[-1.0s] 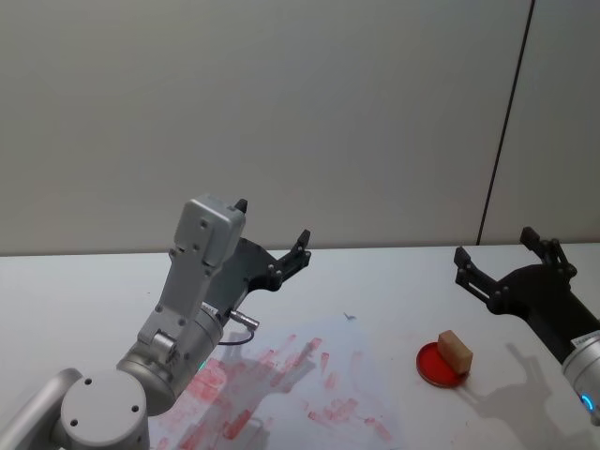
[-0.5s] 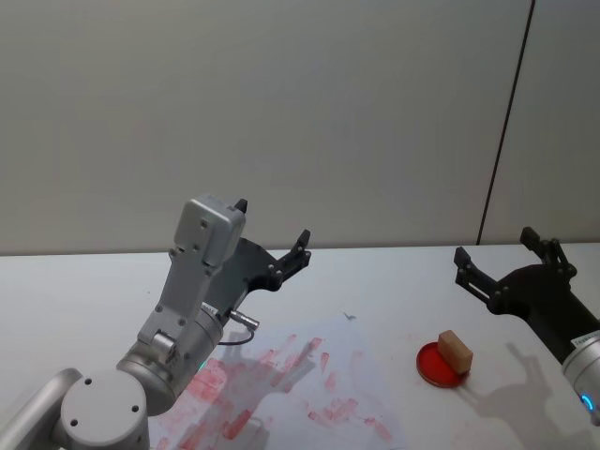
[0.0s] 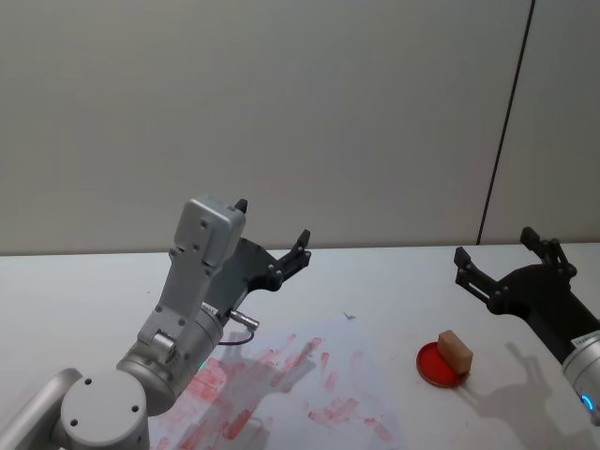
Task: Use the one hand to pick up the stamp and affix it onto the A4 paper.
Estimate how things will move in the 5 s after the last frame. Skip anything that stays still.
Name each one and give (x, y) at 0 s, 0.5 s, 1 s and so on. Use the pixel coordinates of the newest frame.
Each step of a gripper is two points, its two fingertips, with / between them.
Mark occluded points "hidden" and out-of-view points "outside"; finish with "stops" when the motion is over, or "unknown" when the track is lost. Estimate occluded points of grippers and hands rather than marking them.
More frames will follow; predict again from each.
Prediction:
wooden block stamp: (455, 352) (455, 352) (455, 352) (455, 352) (455, 352) (455, 352) (454, 352) (431, 338) (402, 321) (373, 304) (348, 328)
robot's right gripper: (462, 256)/(524, 236) (472, 269)/(533, 249) (489, 325)/(547, 304) (472, 359)/(526, 335) (447, 364)/(498, 338) (431, 361)/(476, 336) (436, 354)/(459, 341) (441, 351)/(453, 345) (426, 319)/(437, 313) (370, 298)/(380, 291) (304, 344)/(314, 335)

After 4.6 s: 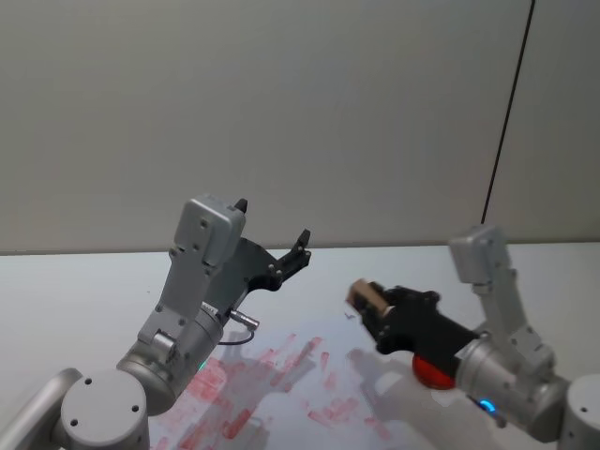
wooden block stamp: (367, 301) (344, 335) (320, 369) (306, 390) (329, 358) (352, 327) (379, 321) (410, 332) (434, 341) (432, 344) (431, 347)
robot's right gripper: (355, 302)/(366, 294) (298, 358)/(307, 349) (294, 397)/(303, 387) (296, 402)/(305, 392) (295, 368)/(304, 360) (337, 315)/(347, 308) (393, 315)/(404, 309) (415, 324)/(426, 318) (431, 344)/(442, 338) (430, 346)/(441, 340) (416, 346)/(438, 333)

